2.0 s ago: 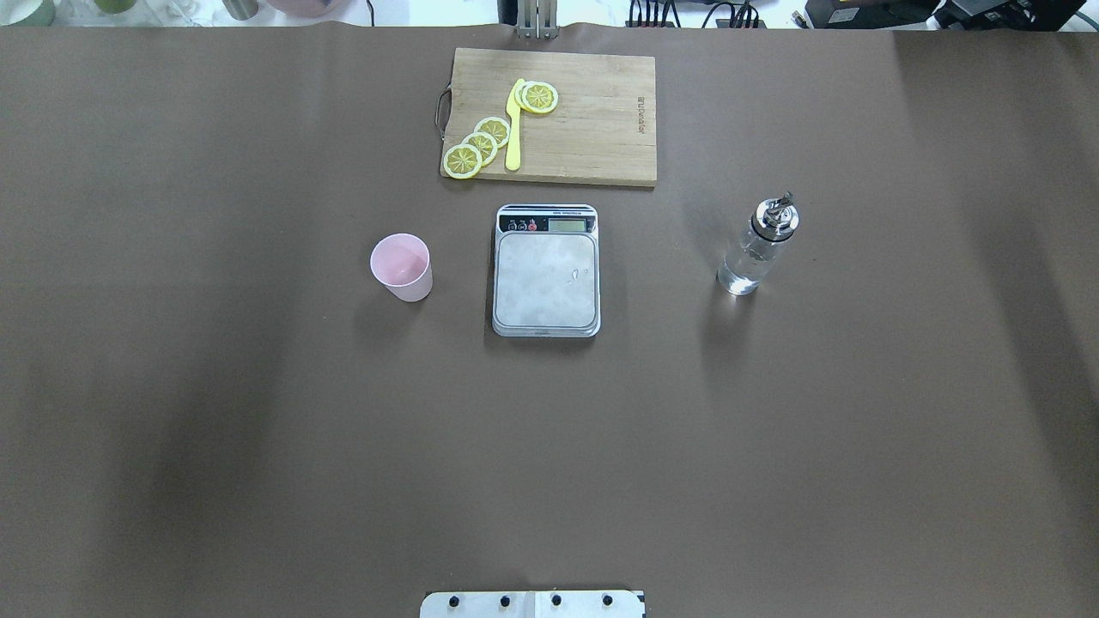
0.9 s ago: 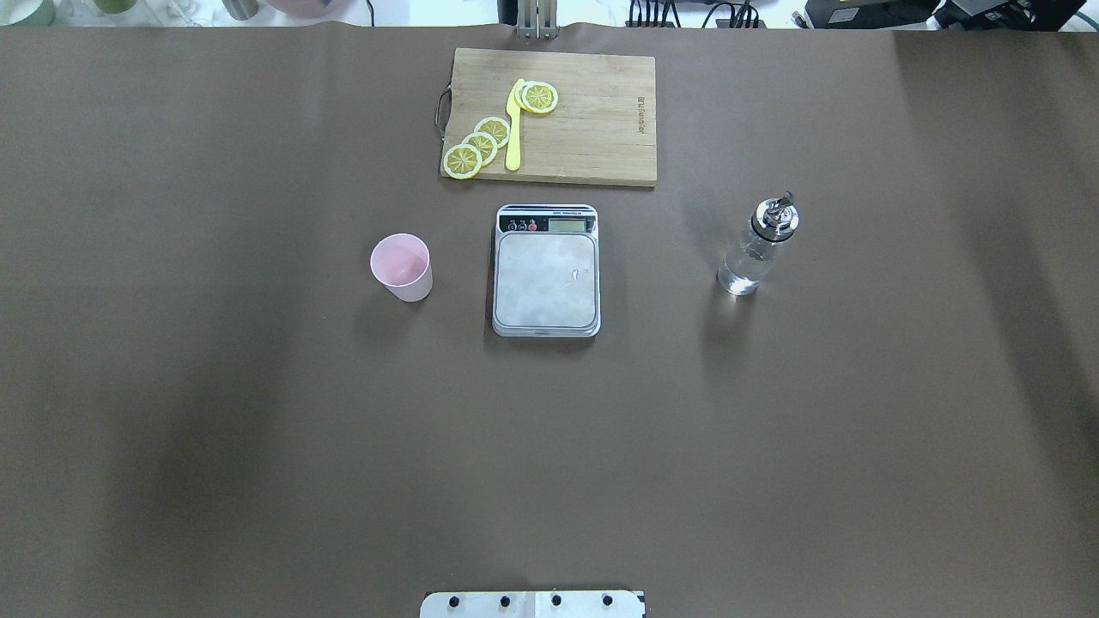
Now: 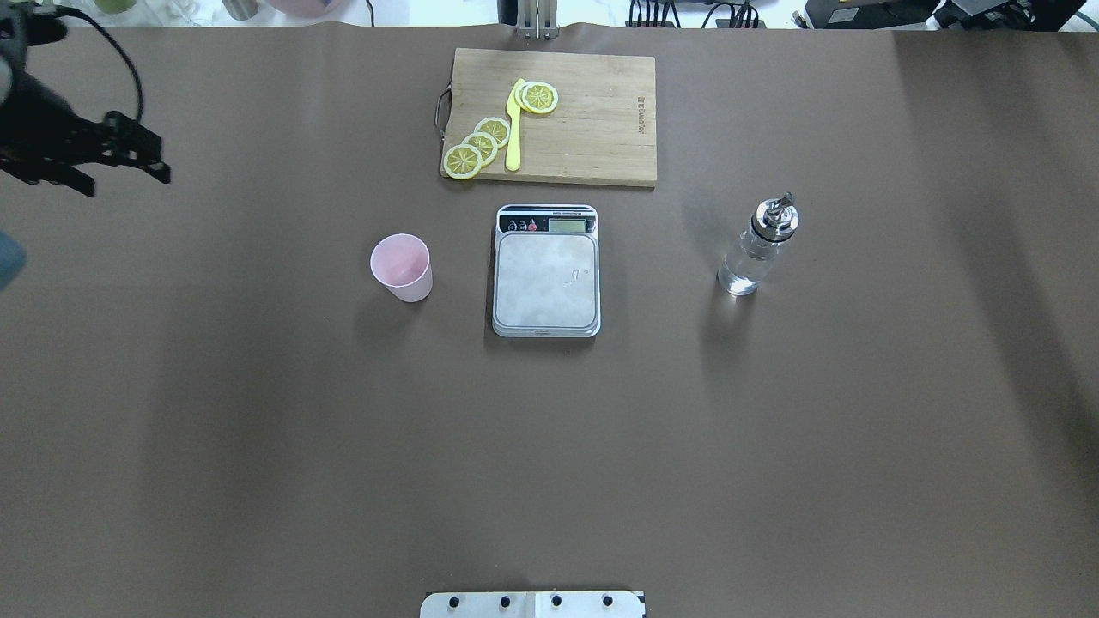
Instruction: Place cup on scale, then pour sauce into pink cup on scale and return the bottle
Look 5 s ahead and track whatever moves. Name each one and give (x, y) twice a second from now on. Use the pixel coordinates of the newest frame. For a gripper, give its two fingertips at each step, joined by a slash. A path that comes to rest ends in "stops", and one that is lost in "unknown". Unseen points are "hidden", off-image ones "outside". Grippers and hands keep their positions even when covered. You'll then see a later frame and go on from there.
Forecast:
pink plastic cup: (402, 268) (402, 268) (402, 268) (402, 268) (402, 268) (431, 245) (483, 221) (532, 232) (539, 244) stops
robot's left gripper: (88, 186)/(159, 176) (269, 238)/(338, 222) (319, 254)/(385, 239) (338, 270)/(398, 258) (357, 274)/(392, 265) (398, 249)/(400, 248) (458, 219)/(460, 218) (512, 237)/(513, 236) (514, 252)/(518, 250) (413, 233)/(462, 212) (310, 181)/(381, 154)
robot's right gripper: outside outside outside outside outside outside outside (1051, 99)/outside (998, 79)/(1064, 58) (920, 110)/(995, 92) (820, 238)/(896, 223)

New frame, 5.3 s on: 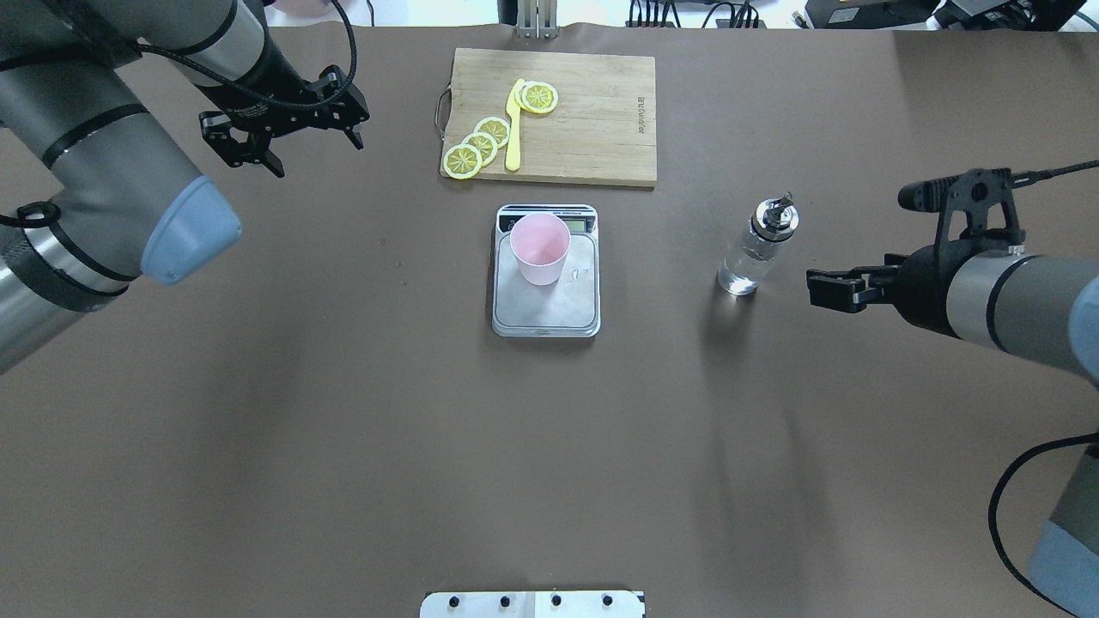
clear glass bottle with metal spout: (757, 247) (757, 247) (757, 247) (757, 247) (757, 247) (754, 242) (750, 235) (718, 206) (688, 191) (671, 190) (663, 180)
robot's left gripper: (284, 168)/(356, 144) (243, 152)/(315, 130) (230, 151)/(302, 130) (230, 153)/(302, 132) (231, 153)/(303, 132) (231, 153)/(303, 132) (231, 152)/(303, 131) (213, 135)/(286, 113) (104, 115)/(181, 109) (51, 114)/(130, 114) (48, 122)/(126, 121)
robot's right gripper: (809, 278)/(880, 263) (779, 289)/(840, 277) (753, 287)/(812, 275) (733, 278)/(792, 264) (731, 260)/(791, 244) (723, 246)/(783, 231) (723, 229)/(765, 220) (698, 170)/(745, 152) (668, 192)/(704, 157) (645, 207)/(666, 170) (648, 185)/(653, 151)

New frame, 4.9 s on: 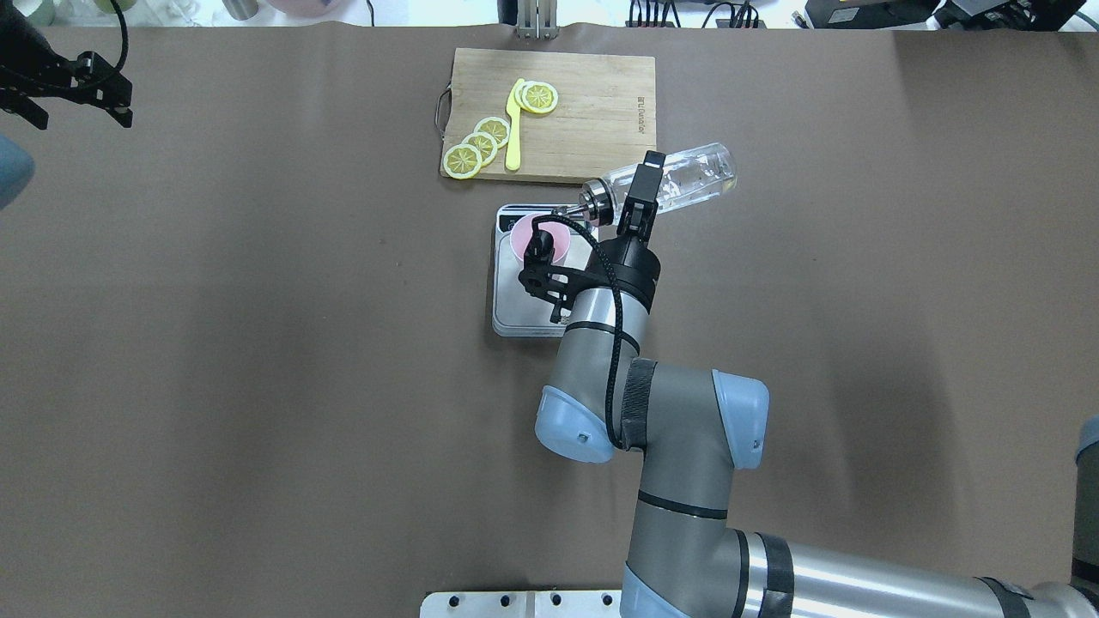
clear glass bottle with metal spout: (663, 184) (665, 171) (671, 165) (669, 171) (695, 173) (741, 172) (777, 178) (784, 193) (784, 198) (783, 202) (786, 208)
robot's right gripper: (647, 191)/(655, 156) (652, 177)/(651, 145) (659, 169)/(657, 139) (654, 176)/(664, 145) (660, 169)/(688, 132) (708, 158)/(758, 134) (748, 172)/(799, 160) (757, 191)/(805, 181) (753, 197)/(796, 182) (754, 201)/(794, 185) (759, 209)/(798, 193)

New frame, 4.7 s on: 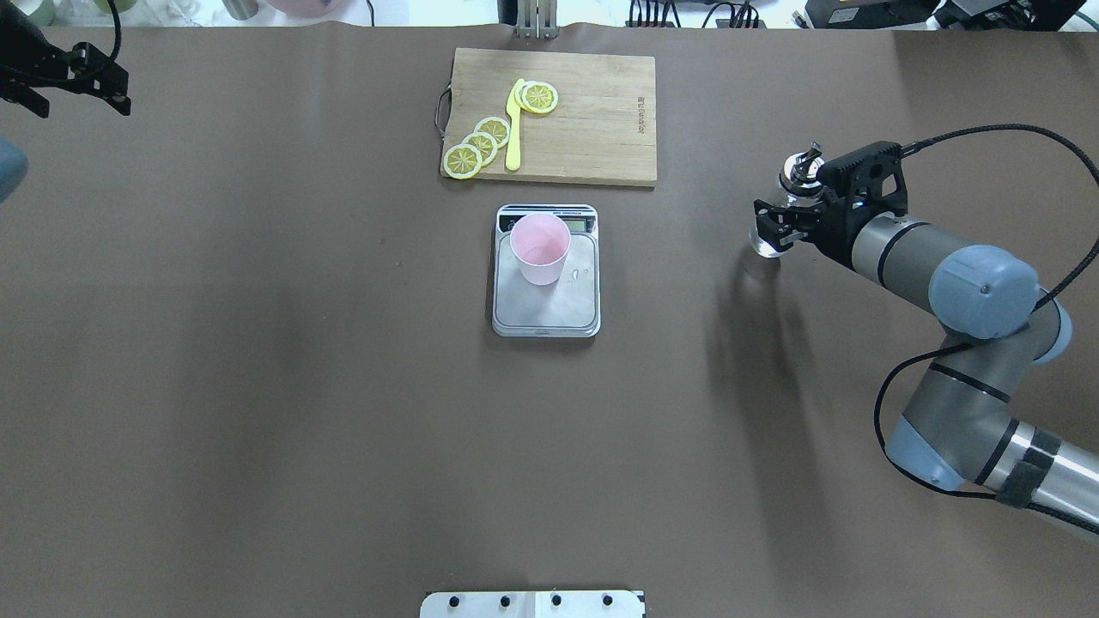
robot's left gripper: (49, 109)/(124, 108) (50, 109)/(125, 108) (50, 108)/(125, 107) (49, 109)/(125, 108) (49, 109)/(124, 108) (48, 109)/(124, 109) (48, 109)/(124, 108) (42, 101)/(118, 101) outside/(6, 63) outside outside
robot's right gripper: (756, 205)/(795, 188) (760, 211)/(798, 195) (761, 216)/(799, 199) (759, 220)/(796, 203) (756, 222)/(803, 202) (773, 239)/(826, 215) (815, 274)/(865, 252) (939, 226)/(992, 206) (1080, 153)/outside outside outside

